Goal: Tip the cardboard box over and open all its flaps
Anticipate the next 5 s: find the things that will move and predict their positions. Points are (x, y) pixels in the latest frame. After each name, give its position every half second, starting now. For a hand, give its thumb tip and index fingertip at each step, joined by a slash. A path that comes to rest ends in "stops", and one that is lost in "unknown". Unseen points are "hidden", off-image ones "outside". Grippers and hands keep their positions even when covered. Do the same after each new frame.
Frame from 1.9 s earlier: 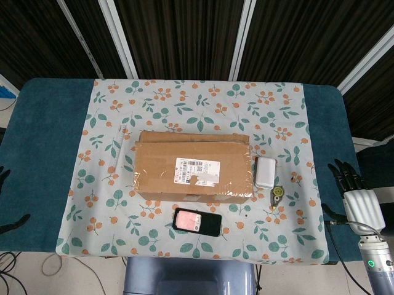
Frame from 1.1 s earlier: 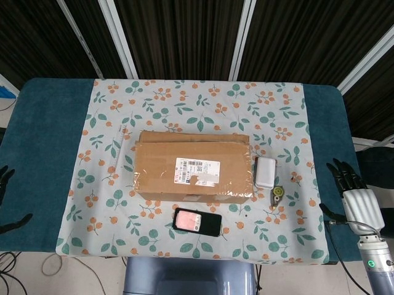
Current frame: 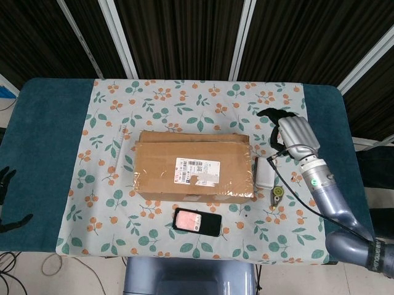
right hand: (276, 128)/(257, 114) (247, 129)/(231, 125) (240, 135)/(227, 131) (237, 141)/(225, 139) (230, 142)/(219, 139) (224, 142)/(213, 139) (222, 143)/(207, 140) (220, 148)/(203, 143) (216, 152)/(199, 145) (213, 156)/(195, 150) (206, 160)/(191, 158)

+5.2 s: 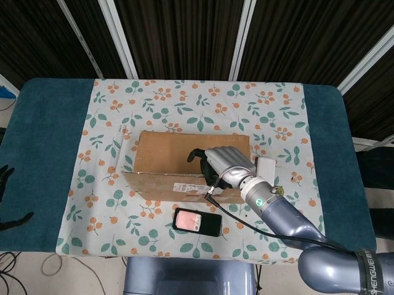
brown cardboard box: (193, 168) (191, 187) (192, 181) (192, 178) stops
left hand: (34, 213)/(14, 168) (34, 213)/(14, 168) (34, 213)/(14, 168) (33, 214)/(14, 169) (33, 212)/(15, 168) (51, 203)/(36, 158) (101, 173)/(100, 124) (141, 181)/(153, 135) (148, 184)/(163, 140) (152, 180)/(165, 139) (152, 172)/(166, 133)
right hand: (203, 163)/(188, 162) (199, 173)/(184, 172) (217, 165)/(203, 141) (271, 164)/(269, 118) (314, 176)/(322, 133) (334, 183)/(347, 144) (337, 182)/(352, 144) (339, 180)/(355, 143) stops

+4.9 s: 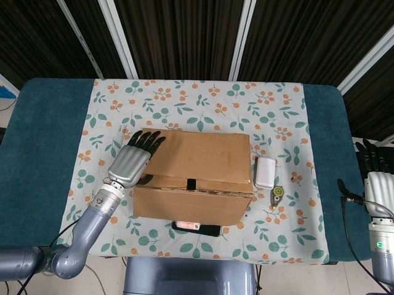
brown cardboard box: (192, 176) (192, 177) (193, 172) (193, 167) (192, 177) stops
left hand: (153, 175)/(166, 137) (151, 159)/(166, 119) (156, 124)/(171, 87) (160, 107)/(175, 70) (142, 110)/(153, 72) (101, 133)/(100, 91) (54, 166)/(40, 123) (33, 184)/(9, 144) stops
right hand: (339, 179)/(356, 143) (339, 179)/(357, 142) (339, 179)/(357, 142) (338, 179)/(356, 143) (336, 180)/(354, 143) (334, 180)/(350, 143) (326, 174)/(337, 138) (285, 140)/(267, 124) (209, 150)/(196, 143) (192, 158)/(179, 151) (195, 160)/(186, 153)

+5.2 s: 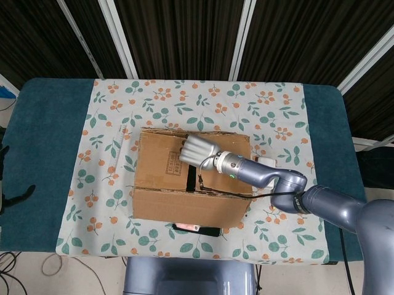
brown cardboard box: (192, 177) (192, 177) (192, 177) (193, 175) (198, 173) (203, 172) stops
right hand: (197, 161)/(189, 154) (200, 160)/(194, 153) (204, 159)/(198, 151) (210, 156)/(204, 149) (218, 154)/(212, 146) (224, 153)/(218, 146) (226, 153)/(220, 146) (227, 153)/(220, 146) (229, 150)/(222, 142) (239, 144)/(231, 136) (252, 138)/(244, 129)

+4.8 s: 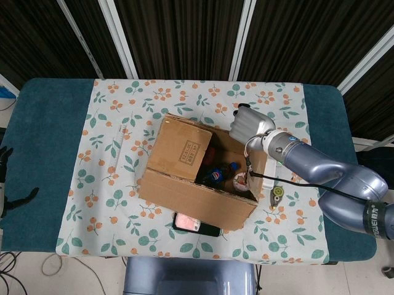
left hand: (38, 188)/(13, 148) (39, 189)/(14, 149) (40, 189)/(15, 149) (40, 189)/(15, 149) (41, 190)/(17, 149) (49, 187)/(32, 143) (81, 167)/(87, 131) (139, 153)/(161, 130) (190, 157)/(211, 145) (206, 167)/(224, 156) (205, 170)/(217, 160)
right hand: (246, 140)/(239, 132) (260, 135)/(252, 126) (275, 134)/(267, 125) (288, 137)/(279, 127) (310, 140)/(295, 111) (329, 164)/(331, 119) (338, 178)/(353, 137) (341, 177)/(355, 140) (343, 177)/(357, 141) stops

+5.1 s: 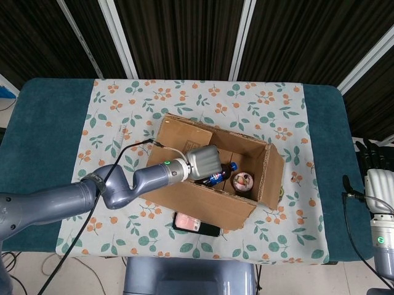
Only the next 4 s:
brown cardboard box: (209, 173) (204, 171) (203, 169) (202, 168) (200, 167) (196, 165) (194, 166) (199, 169) (199, 169)
left hand: (204, 170)/(215, 161) (198, 167)/(208, 157) (195, 159)/(209, 151) (183, 148)/(199, 139) (162, 139)/(178, 129) (130, 137)/(146, 125) (100, 136)/(118, 121) (76, 156)/(85, 130) (44, 197)/(30, 152)
right hand: (344, 175)/(356, 142) (345, 175)/(355, 142) (344, 175)/(353, 143) (341, 176)/(350, 144) (339, 177)/(346, 145) (337, 178)/(345, 146) (336, 178)/(344, 147) (334, 183)/(342, 149) (330, 194)/(339, 153)

